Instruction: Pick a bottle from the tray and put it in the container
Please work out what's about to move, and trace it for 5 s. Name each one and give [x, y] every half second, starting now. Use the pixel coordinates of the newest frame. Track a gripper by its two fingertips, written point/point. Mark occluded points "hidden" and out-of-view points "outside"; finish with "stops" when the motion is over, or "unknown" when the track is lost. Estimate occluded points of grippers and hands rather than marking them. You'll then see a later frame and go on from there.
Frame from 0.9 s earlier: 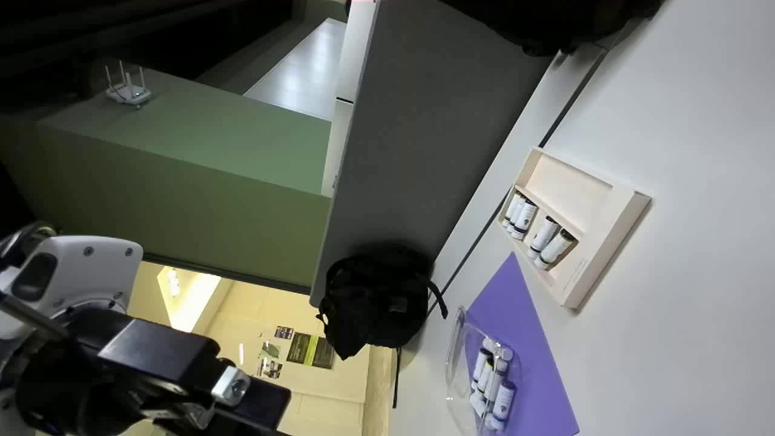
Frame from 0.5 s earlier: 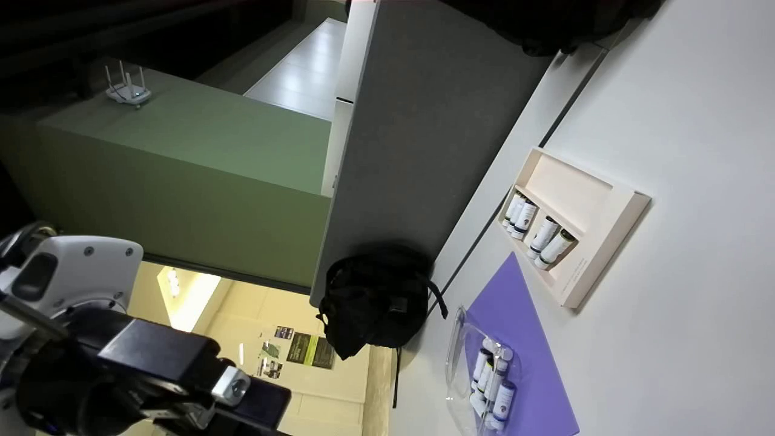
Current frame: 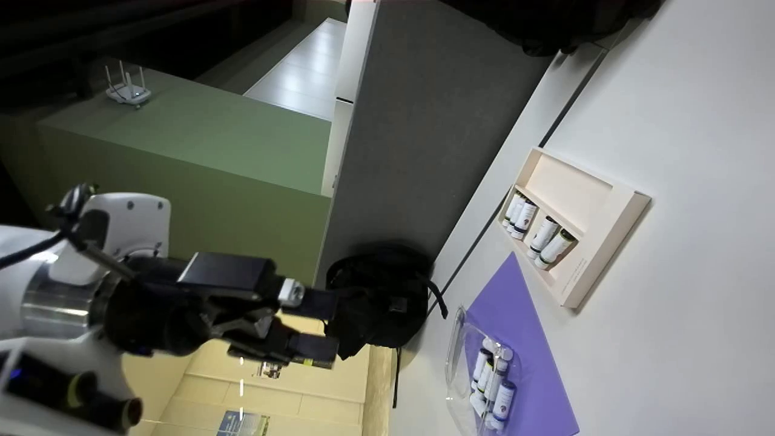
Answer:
gripper: [333, 303]/[334, 348] [433, 190]/[417, 223] [465, 157]/[442, 187] [486, 181]/[458, 194] [519, 210]/[486, 198] [532, 225]/[506, 200] [537, 245]/[515, 219] [549, 261]/[528, 236] [561, 249]/[537, 225] [561, 238]/[535, 215] [563, 253]/[540, 229]

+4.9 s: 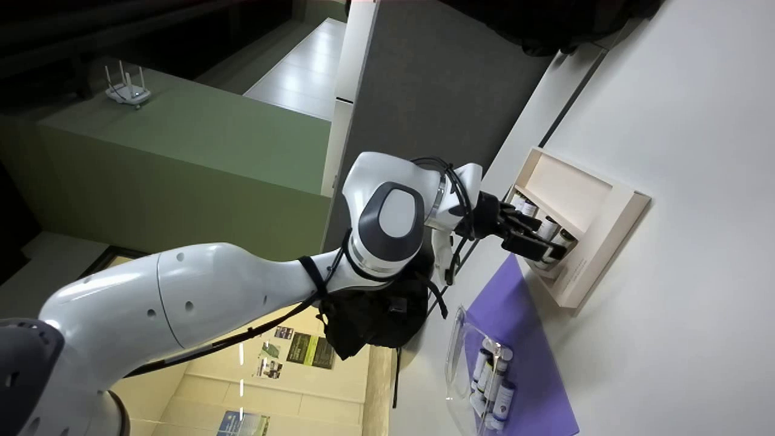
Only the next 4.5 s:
small white bottle with dark label: [555, 248] [548, 246] [541, 243] [532, 242] [503, 260] [473, 279] [447, 298] [439, 325] [434, 364] [443, 385]
small white bottle with teal label: [542, 237] [538, 237] [533, 236] [526, 236] [497, 254] [467, 273] [441, 292] [433, 320] [430, 359] [437, 381]
gripper: [563, 252]/[540, 227] [560, 251]/[538, 228] [570, 252]/[547, 231] [559, 240]/[545, 227] [526, 228]/[524, 226] [475, 294]/[475, 294] [477, 304]/[476, 304] [473, 322]/[473, 322] [459, 378]/[459, 378] [468, 399]/[461, 400]

